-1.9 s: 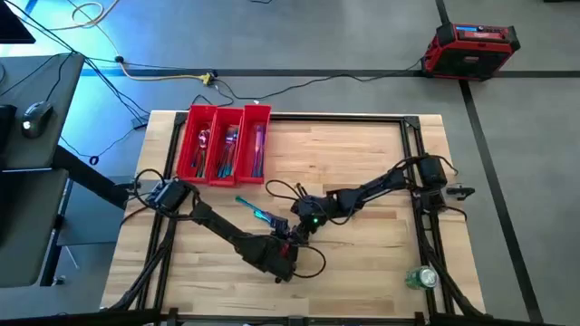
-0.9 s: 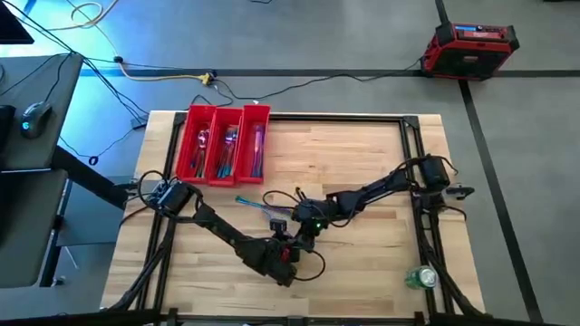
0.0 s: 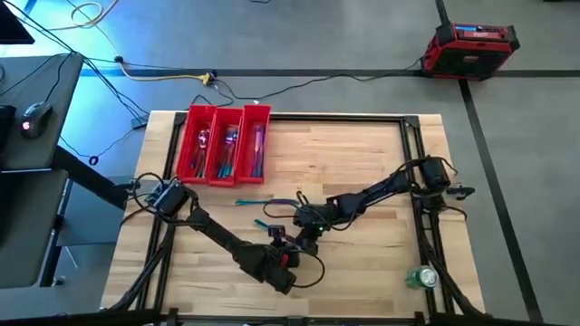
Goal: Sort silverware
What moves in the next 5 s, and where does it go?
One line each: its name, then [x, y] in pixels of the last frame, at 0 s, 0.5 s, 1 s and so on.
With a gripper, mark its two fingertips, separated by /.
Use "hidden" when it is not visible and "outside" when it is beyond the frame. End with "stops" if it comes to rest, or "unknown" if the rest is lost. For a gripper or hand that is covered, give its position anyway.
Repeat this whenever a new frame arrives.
iridescent table knife: [280, 235] [282, 237] [282, 237] [281, 238] [281, 242] [279, 243] [268, 242] [257, 241] [255, 243] [255, 247] [259, 240]
left gripper: [280, 235]/[278, 239] [280, 235]/[278, 239] [280, 235]/[278, 240] [281, 236]/[278, 241] [282, 238]/[279, 242] [278, 242]/[279, 246] [266, 243]/[267, 247] [253, 244]/[255, 248] [250, 245]/[253, 249] [249, 242]/[250, 247] [256, 237]/[256, 241]
right gripper: [296, 244]/[301, 248] [296, 244]/[301, 248] [297, 244]/[302, 248] [296, 246]/[302, 250] [291, 245]/[304, 251] [289, 235]/[306, 242] [289, 232]/[308, 239] [288, 234]/[310, 239] [287, 235]/[309, 240] [288, 239]/[308, 243] [282, 249]/[299, 253]

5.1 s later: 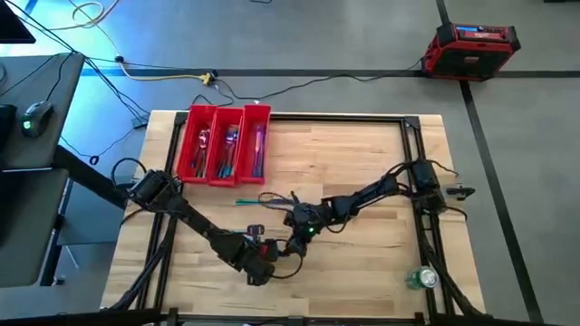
right gripper: [281, 251]/[297, 255] [278, 247]/[295, 253] [273, 254]/[289, 262] [273, 251]/[289, 258] [273, 247]/[289, 254] [274, 244]/[289, 251] [276, 235]/[292, 241] [278, 244]/[293, 251] [275, 246]/[289, 253] stops

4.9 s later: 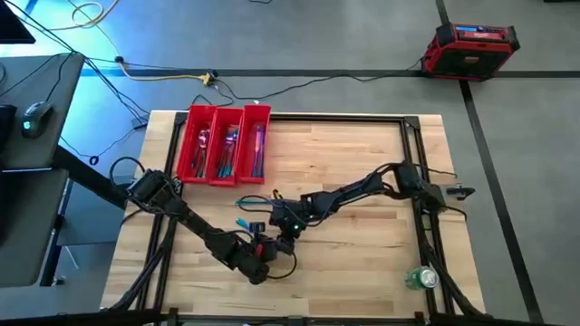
iridescent table knife: [261, 238] [259, 240] [240, 237] [237, 231] [234, 226] [237, 204] [258, 140] [255, 147] stops
left gripper: [259, 236]/[258, 241] [258, 236]/[258, 241] [239, 234]/[241, 238] [236, 228]/[238, 232] [233, 223]/[236, 227] [235, 204]/[239, 206] [256, 142]/[259, 144] [253, 143]/[259, 145] [249, 149]/[259, 156] [245, 185]/[253, 197] [247, 203]/[251, 210]
right gripper: [274, 247]/[287, 254] [275, 251]/[289, 258] [276, 251]/[292, 259] [286, 239]/[299, 247] [296, 227]/[305, 235] [303, 217]/[311, 225] [303, 216]/[310, 225] [303, 217]/[310, 226] [301, 216]/[309, 226] [293, 212]/[305, 224] [291, 213]/[303, 226]

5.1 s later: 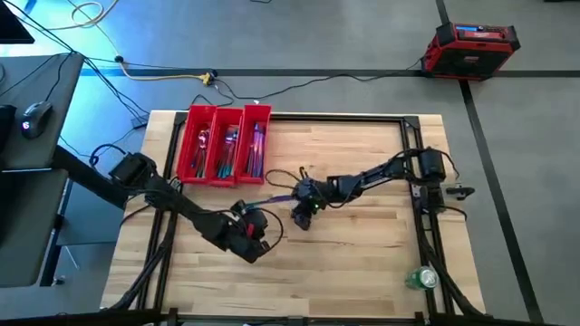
iridescent table knife: [268, 201] [267, 201] [269, 200] [270, 222] [271, 234] [272, 233] [272, 234] [272, 235] [275, 231] [274, 229] [274, 226]
left gripper: [248, 204]/[251, 209] [248, 205]/[250, 209] [248, 205]/[250, 209] [253, 225]/[255, 229] [258, 236]/[259, 241] [259, 236]/[260, 240] [259, 236]/[260, 241] [258, 236]/[259, 241] [264, 227]/[264, 232] [267, 224]/[267, 228] [269, 220]/[268, 224]
right gripper: [291, 215]/[304, 227] [288, 209]/[298, 223] [287, 206]/[295, 219] [286, 216]/[299, 230] [289, 225]/[304, 238] [292, 226]/[306, 238] [292, 226]/[306, 237] [292, 225]/[306, 235] [292, 231]/[307, 239] [289, 235]/[305, 243] [287, 235]/[302, 243]

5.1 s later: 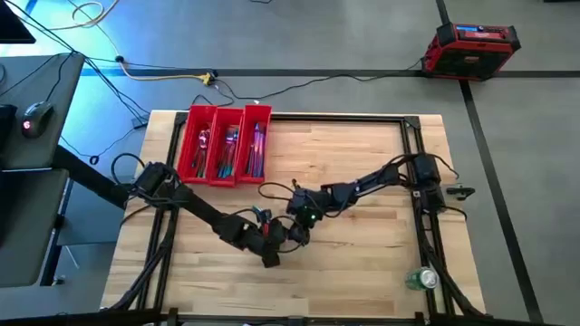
right gripper: [286, 235]/[302, 244] [286, 233]/[302, 241] [290, 232]/[304, 239] [283, 230]/[297, 239] [290, 221]/[304, 229] [292, 220]/[306, 227] [292, 221]/[306, 229] [290, 225]/[304, 233] [288, 230]/[302, 238] stops

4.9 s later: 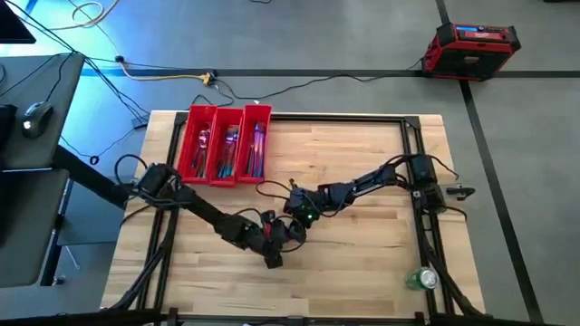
right gripper: [285, 233]/[299, 242] [286, 231]/[301, 239] [286, 231]/[301, 239] [287, 231]/[302, 239] [286, 234]/[301, 243] [292, 225]/[306, 234] [288, 220]/[303, 228] [286, 223]/[301, 231] [288, 233]/[302, 241] [291, 239]/[305, 246] [290, 241]/[304, 248]

